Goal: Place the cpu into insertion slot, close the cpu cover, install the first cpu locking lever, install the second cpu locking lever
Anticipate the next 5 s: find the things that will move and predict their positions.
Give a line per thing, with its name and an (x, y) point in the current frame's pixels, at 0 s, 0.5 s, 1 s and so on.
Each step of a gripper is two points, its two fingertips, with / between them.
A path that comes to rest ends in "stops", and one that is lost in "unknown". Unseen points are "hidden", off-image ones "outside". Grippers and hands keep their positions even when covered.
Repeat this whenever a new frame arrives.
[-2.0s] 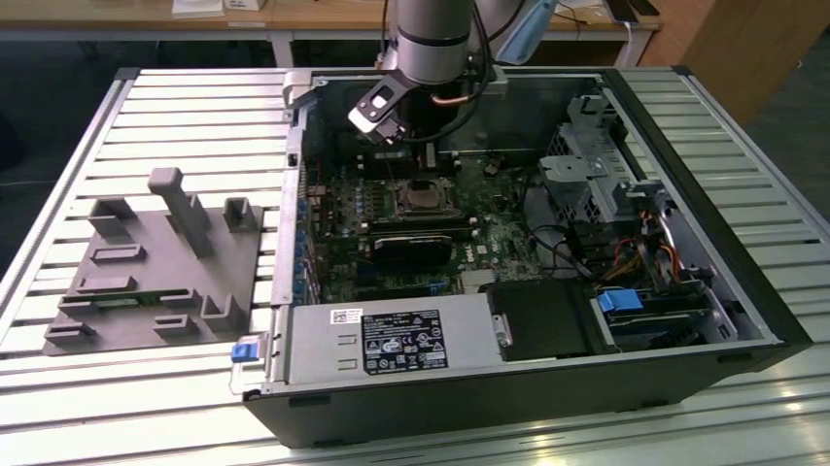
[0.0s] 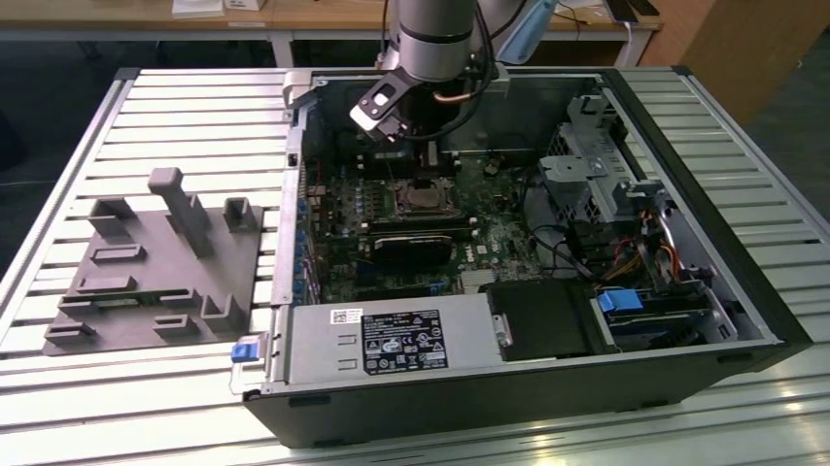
gripper: (421, 194)/(421, 194) (421, 190)/(421, 190) (422, 183)/(422, 183) (423, 174)/(423, 174) stops

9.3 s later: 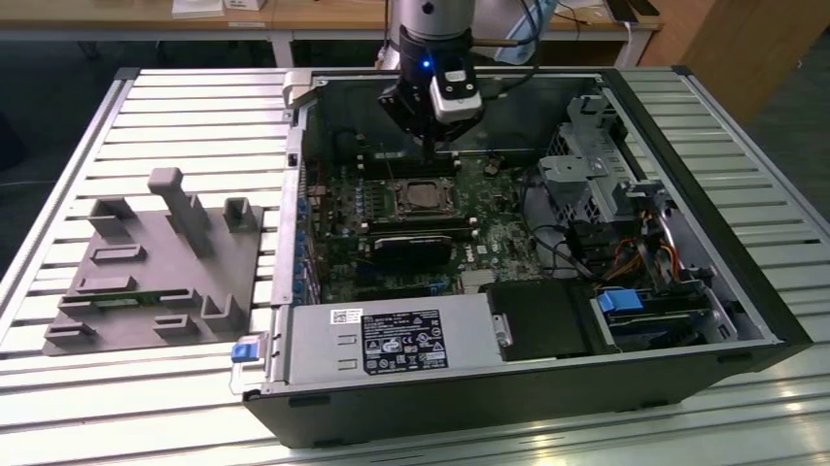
gripper: (429, 168)/(428, 168) (429, 168)/(428, 168) (429, 167)/(428, 167) (429, 167)/(428, 167) (428, 167)/(427, 167) (426, 166)/(425, 166) (425, 164)/(425, 164) (422, 164)/(422, 164) (420, 165)/(419, 165) (412, 165)/(412, 165) (405, 165)/(405, 165)

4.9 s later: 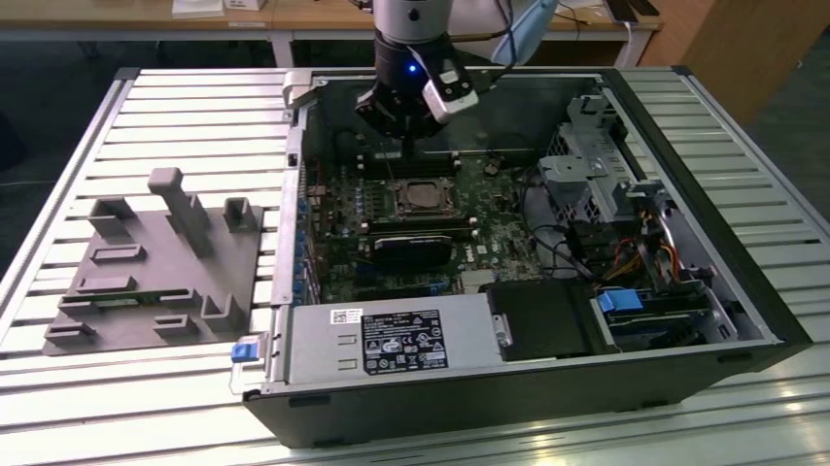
metal cpu locking lever: (389, 170) (389, 170) (389, 170) (389, 170) (389, 170) (389, 170) (389, 170) (390, 169) (391, 168) (399, 168) (415, 171)
gripper: (407, 165)/(407, 165) (398, 166)/(397, 166) (389, 167)/(389, 167) (382, 167)/(382, 167) (379, 167)/(378, 167) (377, 165)/(377, 165) (375, 163)/(374, 163) (375, 161)/(375, 161) (382, 161)/(381, 161) (392, 160)/(391, 160) (400, 160)/(400, 160)

